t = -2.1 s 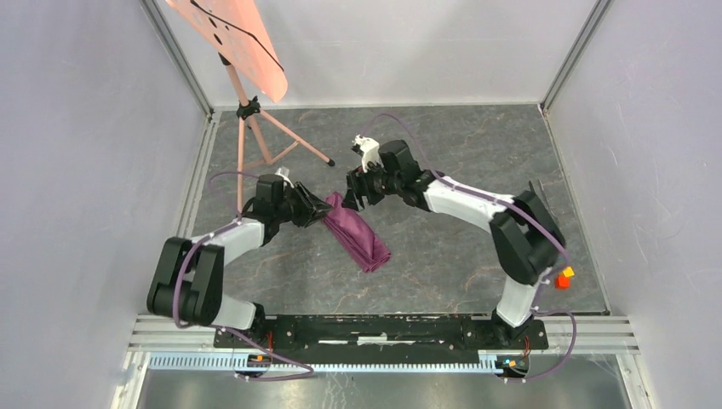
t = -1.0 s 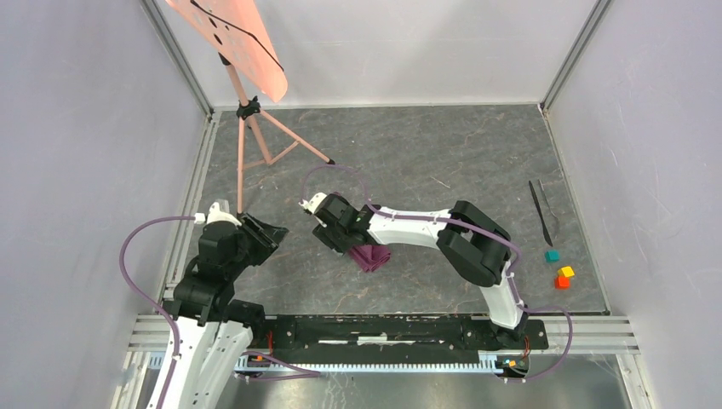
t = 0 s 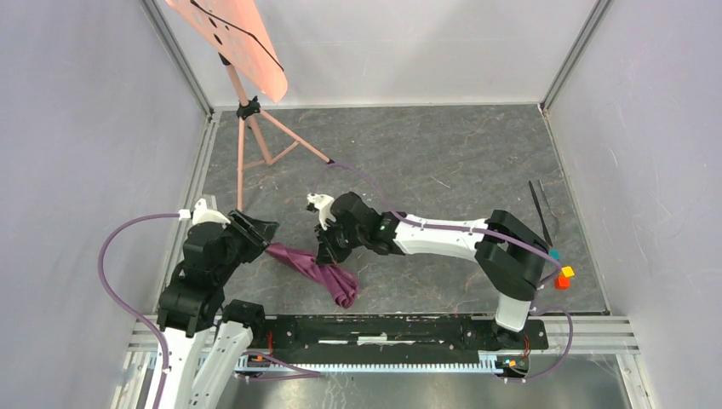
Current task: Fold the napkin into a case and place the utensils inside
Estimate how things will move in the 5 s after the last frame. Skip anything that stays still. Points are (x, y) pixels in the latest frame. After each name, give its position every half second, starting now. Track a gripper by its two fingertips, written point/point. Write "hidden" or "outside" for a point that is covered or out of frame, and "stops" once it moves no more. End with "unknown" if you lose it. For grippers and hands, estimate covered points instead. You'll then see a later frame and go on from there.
purple napkin: (318, 275) (335, 271) (346, 254) (343, 247) (339, 233) (334, 229) (329, 236) (325, 239) (323, 241) stops
robot's left gripper: (266, 230)/(276, 222) (268, 227)/(278, 218) (310, 233)/(320, 224) (319, 225)/(329, 217) (321, 213)/(332, 205) (312, 223)/(325, 215) (300, 249)/(312, 240) (305, 248)/(316, 239) (309, 269)/(318, 258) (305, 264)/(315, 251) (301, 277)/(313, 261)
robot's right gripper: (318, 260)/(318, 260) (337, 265)/(337, 265) (365, 217)/(375, 209) (367, 298)/(374, 291) (366, 225)/(379, 221) (362, 228)/(376, 225) (337, 226)/(348, 222) (343, 213)/(354, 208) (331, 219)/(337, 219) (327, 214)/(334, 213) (316, 252)/(322, 250)

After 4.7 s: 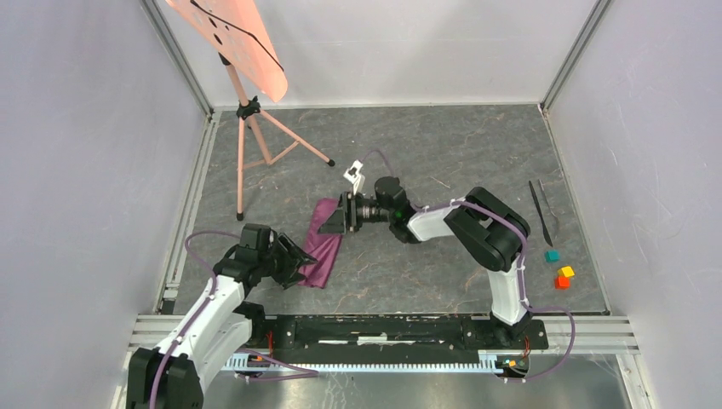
purple napkin: (322, 243) (318, 246) (318, 246) (311, 251) (303, 255) stops
silver fork: (548, 207) (548, 207) (548, 207) (548, 207) (548, 207) hidden (548, 207) (548, 207) (547, 205) (546, 203) (487, 210)
robot's left gripper: (304, 276)/(315, 261) (294, 261)/(308, 244) (274, 222)/(294, 214) (265, 226)/(288, 220) (269, 224)/(294, 221) (287, 222)/(309, 221) (298, 221)/(317, 221) (301, 222)/(320, 221) (301, 222)/(320, 221) (302, 224)/(321, 221) (307, 229)/(324, 225)
robot's right gripper: (318, 231)/(324, 229) (324, 242)/(332, 240) (343, 234)/(352, 233) (315, 238)/(320, 236) (360, 204)/(381, 191) (528, 205)/(553, 214) (555, 226)/(571, 234) (556, 235)/(558, 236) (556, 234)/(556, 234) (555, 219)/(555, 219) (502, 199)/(502, 199)

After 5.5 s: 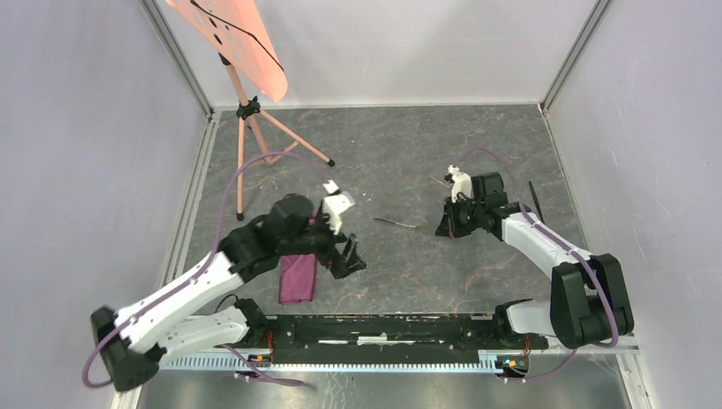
silver fork: (406, 226) (406, 235) (406, 235) hidden hidden hidden (298, 210) (301, 211) (303, 218) (302, 225) (302, 233)
robot's left gripper: (348, 239)/(365, 262) (383, 227)/(389, 255) (395, 233)/(396, 254) (394, 238)/(393, 250) (392, 243)/(392, 243) (328, 196)/(328, 196) (297, 202)/(297, 202) (301, 202)/(301, 202) (304, 210)/(304, 210) (303, 222)/(303, 222) (304, 239)/(304, 239)
robot's right gripper: (436, 232)/(436, 232) (420, 249)/(420, 249) (418, 249)/(418, 249) (418, 250)/(418, 250) (414, 247)/(419, 245) (387, 223)/(399, 219) (326, 286)/(334, 284) (308, 293)/(314, 292) stops

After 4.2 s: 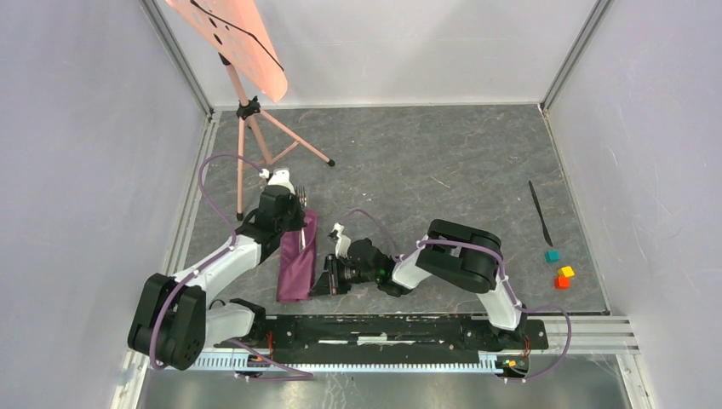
silver fork: (302, 220) (302, 228) (302, 236) (302, 242) hidden hidden (302, 250) (302, 250) (302, 250) (302, 250) hidden
dark knife: (540, 212) (540, 212) (540, 212) (540, 212) (540, 212) (537, 211) (509, 208) (424, 210) (390, 229) (390, 236) (391, 236)
robot's left gripper: (303, 213)/(303, 213) (303, 231)/(303, 231) (303, 244)/(306, 244) (294, 223)/(311, 221) (316, 226)/(334, 228) (322, 232)/(336, 236) (323, 225)/(337, 229) (321, 230)/(334, 233) (318, 230)/(333, 232) (353, 224)/(371, 235) (390, 224)/(394, 243)
robot's right gripper: (310, 294)/(310, 294) (310, 294)/(310, 294) (310, 294)/(310, 294) (328, 259)/(345, 249) (499, 198)/(526, 205) (523, 210)/(547, 221) (521, 206)/(524, 207) (420, 209)/(420, 209) (391, 243)/(394, 235) (442, 218)/(467, 213) (457, 218)/(485, 215)

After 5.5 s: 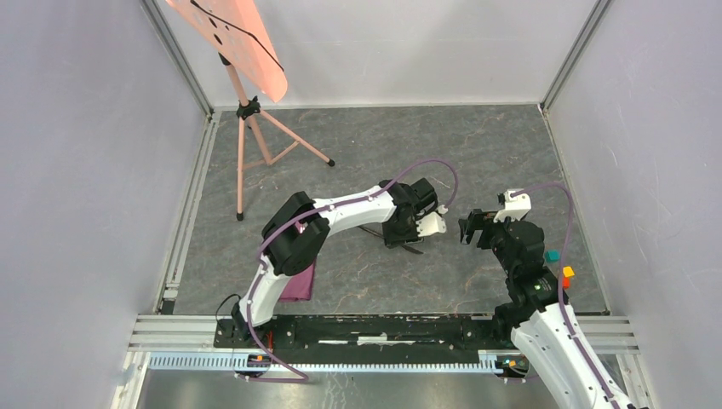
dark knife: (390, 238) (383, 237) (323, 223) (295, 218) (294, 225) (294, 228) (294, 236) (292, 244) (293, 250) stops
robot's left gripper: (390, 236)/(391, 247) (389, 236)/(389, 236) (341, 198)/(341, 198) (293, 210)/(293, 210) (296, 216)/(296, 216) (295, 224)/(295, 224) (293, 240)/(293, 240) (291, 247)/(291, 247) (287, 230)/(298, 230) (271, 177)/(299, 190) (234, 170)/(265, 194)
robot's right gripper: (460, 219)/(489, 217) (460, 220)/(488, 218) (433, 229)/(456, 226) (341, 271)/(351, 266) (314, 278)/(320, 276) (311, 282)/(313, 282) (312, 281)/(313, 281) (312, 281)/(313, 280) (320, 263)/(331, 258) (407, 202)/(439, 185) (476, 175)/(517, 162)

